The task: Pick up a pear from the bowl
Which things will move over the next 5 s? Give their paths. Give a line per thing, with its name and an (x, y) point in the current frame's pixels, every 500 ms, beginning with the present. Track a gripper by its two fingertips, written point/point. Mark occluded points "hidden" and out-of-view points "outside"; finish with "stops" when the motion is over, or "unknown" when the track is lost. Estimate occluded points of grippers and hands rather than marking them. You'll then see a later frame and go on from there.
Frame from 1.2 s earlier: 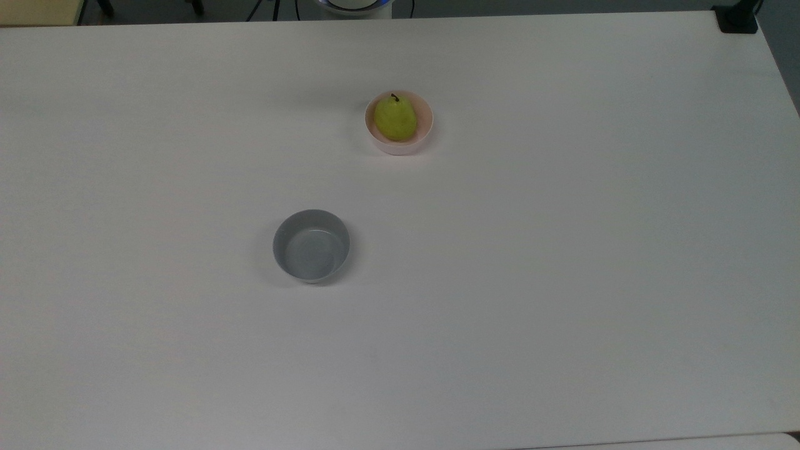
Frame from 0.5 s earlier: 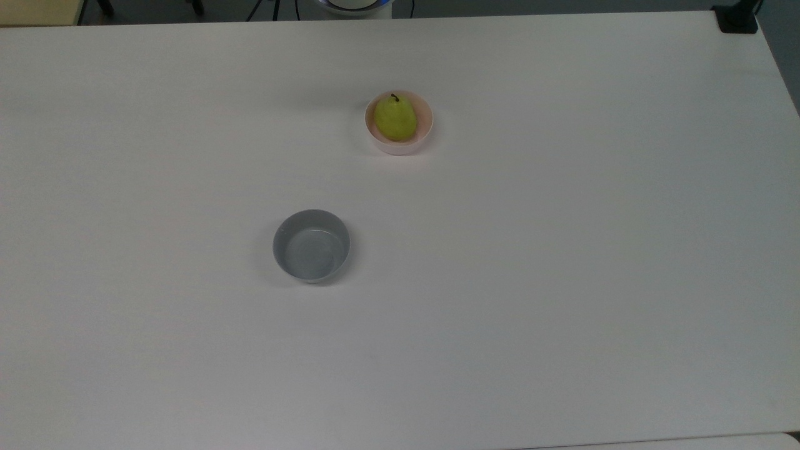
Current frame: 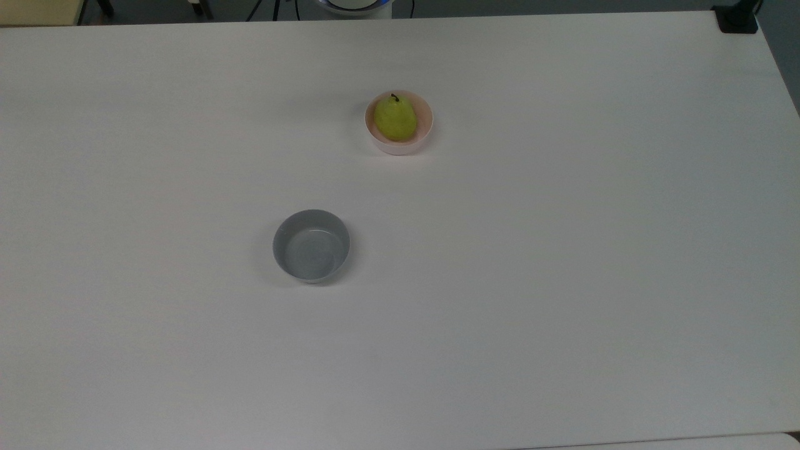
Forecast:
green pear: (395, 119) (395, 119) (395, 119) (395, 119) (395, 119) (395, 119) (391, 108) (381, 87) (344, 47) (306, 41) (227, 48)
gripper: (211, 12)/outside (269, 43)/(326, 14) (330, 58)/(382, 31) (367, 90)/(416, 70) (372, 111)/(419, 93) (382, 116)/(409, 105) (381, 115)/(409, 105) (365, 81)/(396, 71) (322, 37)/(360, 29) (284, 31)/(324, 24) (198, 36)/(239, 26)

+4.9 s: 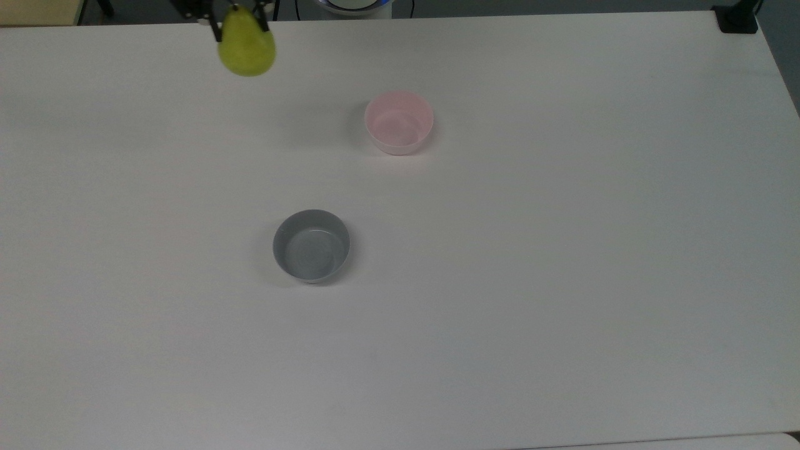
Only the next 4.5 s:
green pear: (246, 44) (161, 63) (123, 147) (132, 176) (138, 188) (141, 193) stops
gripper: (220, 34)/(261, 26) (131, 60)/(172, 49) (97, 139)/(136, 132) (105, 175)/(140, 168) (116, 183)/(149, 177) (116, 186)/(149, 179) (101, 184)/(156, 174) (87, 159)/(147, 148) (96, 69)/(159, 64) outside

